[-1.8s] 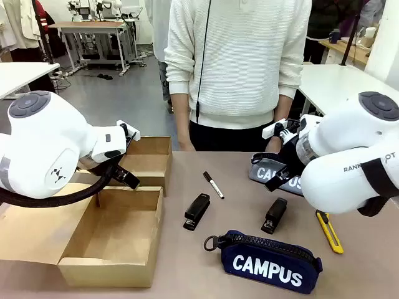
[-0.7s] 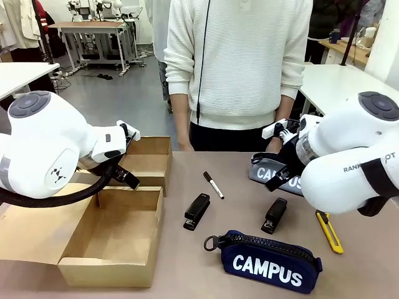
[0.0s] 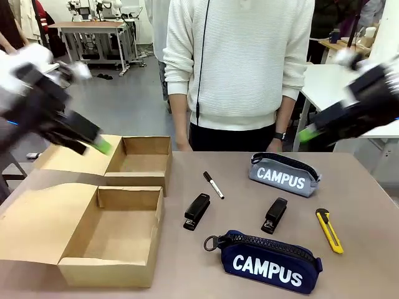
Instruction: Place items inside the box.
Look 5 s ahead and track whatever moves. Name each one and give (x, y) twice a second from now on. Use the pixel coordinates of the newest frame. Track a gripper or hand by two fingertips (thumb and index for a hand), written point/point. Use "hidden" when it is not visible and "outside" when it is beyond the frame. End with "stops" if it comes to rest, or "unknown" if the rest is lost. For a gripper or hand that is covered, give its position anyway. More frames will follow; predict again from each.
navy CAMPUS pencil case: (269, 262) (269, 262) (269, 262) (269, 262) (269, 262) (269, 262) (261, 201) (251, 152) (226, 129) (194, 124) (179, 133)
hand on the left: (191, 152)/(186, 161) (194, 152)/(188, 161) (195, 153)/(189, 162) (192, 152)/(186, 161) (189, 152)/(183, 161) (186, 151)/(181, 160) (200, 139)/(197, 151) (214, 128)/(210, 141) (211, 113)/(203, 126) (189, 104)/(183, 117) (184, 117)/(178, 128)
hand on the right: (266, 153)/(270, 162) (267, 153)/(271, 162) (267, 153)/(271, 163) (268, 182)/(270, 198) (268, 211)/(269, 233) (269, 235)/(268, 262) (267, 178)/(263, 198) (260, 133)/(253, 147) (250, 113)/(241, 122) (247, 108)/(237, 113) outside
robot's left gripper: (120, 154)/(97, 153) outside outside outside outside stops
robot's right gripper: (324, 143)/(300, 138) outside outside outside outside outside outside outside outside outside (284, 199)/(260, 195)

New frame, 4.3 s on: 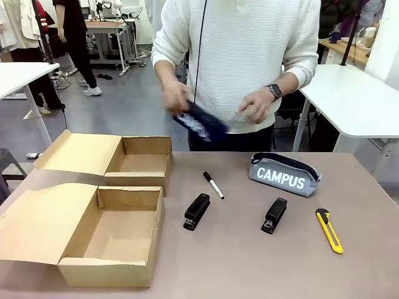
navy CAMPUS pencil case: (199, 121) (185, 130) (171, 138) (156, 147) (142, 156) (136, 159) stops
hand on the left: (191, 100)/(185, 112) (186, 112)/(180, 123) (181, 124)/(175, 135) (176, 136)/(170, 146) (170, 148)/(165, 157) (167, 153)/(162, 163) (167, 154)/(162, 163) (168, 154)/(163, 163) (186, 152)/(181, 161) (187, 151)/(182, 159) (184, 150)/(179, 158)
hand on the right: (247, 108)/(237, 113) outside outside outside outside outside outside outside outside outside (325, 211)/(332, 228)
robot's right gripper: outside (331, 190)/(314, 181) (280, 200)/(255, 196) (240, 211)/(207, 202) (227, 210)/(193, 199) (227, 210)/(193, 199) (221, 206)/(189, 191) (212, 206)/(186, 190) (204, 217)/(180, 202) (201, 217)/(183, 208) (198, 217)/(188, 213)

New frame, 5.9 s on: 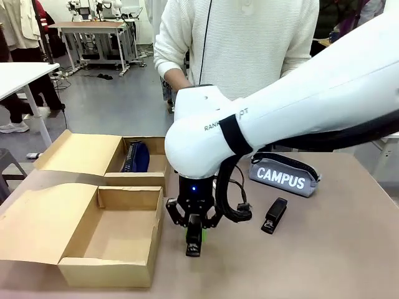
black stapler: (195, 234) (228, 239) (239, 217) (182, 211) (119, 214) (114, 217) (110, 223) (107, 230) (104, 238) stops
yellow utility knife: hidden (203, 121) (153, 160) (156, 166) hidden hidden hidden hidden hidden hidden hidden
hand on the left: outside (207, 118)/(205, 131) (154, 156)/(148, 166) (156, 160)/(148, 170) outside outside outside outside outside outside (221, 177)/(214, 183)
hand on the right: outside outside (269, 149)/(273, 159) outside (260, 152)/(264, 162) (253, 152)/(257, 161) outside outside outside outside (264, 152)/(268, 161)
robot's right gripper: (203, 240)/(189, 238) (235, 246)/(220, 243) (247, 234)/(235, 225) (204, 213)/(192, 205) (106, 226)/(91, 219) (118, 217)/(103, 210) (119, 233)/(104, 229) (112, 238)/(97, 236) (119, 237)/(83, 231) (118, 235)/(84, 228) (129, 222)/(90, 213)

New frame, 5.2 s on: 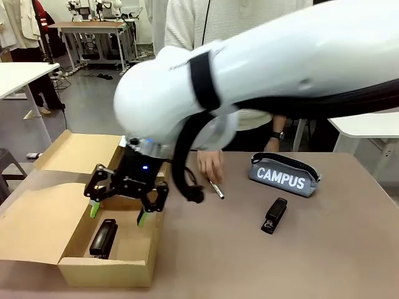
white marker with black cap: (214, 185) (214, 182) (178, 164) (151, 161) (150, 167) stops
hand on the left: (221, 177)/(214, 183) (219, 176)/(216, 186) (183, 161)/(177, 168) (158, 158)/(149, 163) (159, 161)/(151, 168) (162, 158)/(155, 166) (165, 155)/(160, 164) (169, 153)/(164, 162) (172, 151)/(167, 160) (188, 151)/(183, 160) (191, 151)/(185, 160)
hand on the right: (264, 152)/(268, 161) (265, 152)/(269, 162) (266, 153)/(270, 162) (266, 153)/(270, 162) (263, 152)/(267, 162) (258, 152)/(262, 162) (253, 152)/(258, 161) (251, 152)/(256, 161) (252, 152)/(257, 161) (249, 132)/(247, 141) (260, 173)/(262, 183)
robot's right gripper: (138, 224)/(95, 215) (147, 231)/(104, 222) (166, 224)/(123, 208) (294, 188)/(295, 144) outside outside outside outside outside (365, 163)/(351, 139) (374, 174)/(357, 156)

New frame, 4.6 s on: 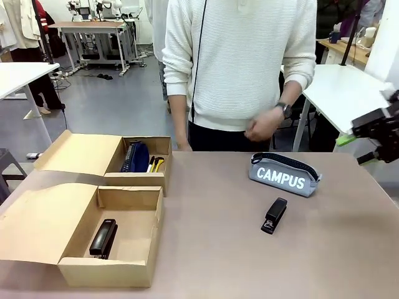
black stapler: (274, 216) (274, 216) (271, 201) (247, 155) (195, 130) (168, 140) (161, 158) (158, 164) stops
hand on the left: (192, 151)/(186, 160) (190, 151)/(185, 160) (195, 150)/(189, 158) (215, 139)/(209, 150) (199, 129)/(188, 141) (174, 132)/(159, 144) (161, 142)/(147, 153) (178, 141)/(173, 150) (180, 145)/(177, 154) (169, 152)/(164, 162) (166, 154)/(161, 163)
hand on the right: (249, 127)/(245, 136) (263, 185)/(266, 195) (265, 193)/(280, 211) (242, 149)/(256, 166) (230, 123)/(233, 136) (238, 131)/(239, 142) (249, 146)/(252, 156) (252, 152)/(256, 161) stops
robot's right gripper: (358, 162)/(339, 143) outside/(392, 160) outside outside outside (351, 181)/(327, 178) (351, 182)/(328, 179) (319, 154)/(300, 163) (293, 155)/(280, 167) (285, 171)/(274, 182) (283, 178)/(280, 181)

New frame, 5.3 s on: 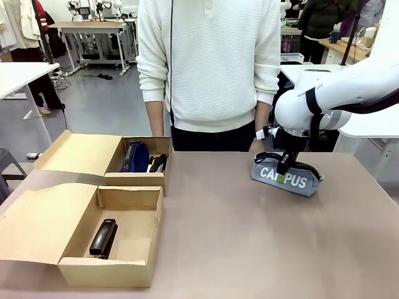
gray CAMPUS pencil case: (286, 175) (287, 175) (287, 175) (317, 185) (345, 206) (298, 210) (189, 219) (237, 195) (316, 196) (317, 199) (286, 201)
cardboard box with hinged lid: (113, 161) (113, 161) (113, 161) (113, 160) (123, 158) (138, 157) (138, 161) stops
hand on the left: (165, 153)/(160, 163) (173, 149)/(168, 159) (172, 128)/(163, 137) (119, 116)/(113, 131) (115, 104)/(109, 122) (143, 96)/(132, 113) (168, 129)/(159, 128) (170, 134)/(165, 138) (178, 134)/(174, 140) (181, 140)/(178, 148) (171, 149)/(166, 159)
hand on the right: (249, 153)/(253, 162) (237, 150)/(243, 158) (163, 124)/(160, 131) (101, 144)/(93, 161) (101, 137)/(90, 161) (136, 124)/(121, 147) (160, 153)/(160, 162) (163, 163)/(165, 168) (182, 156)/(187, 165) (229, 147)/(232, 155) (257, 152)/(261, 161)
robot's right gripper: (282, 179)/(282, 179) (283, 179)/(282, 180) (283, 178)/(282, 180) (313, 184)/(310, 184) (339, 205)/(336, 205) (294, 204)/(291, 202) (193, 210)/(189, 208) (212, 198)/(208, 196) (314, 199)/(311, 197) (312, 202)/(308, 200) (206, 206)/(202, 204)

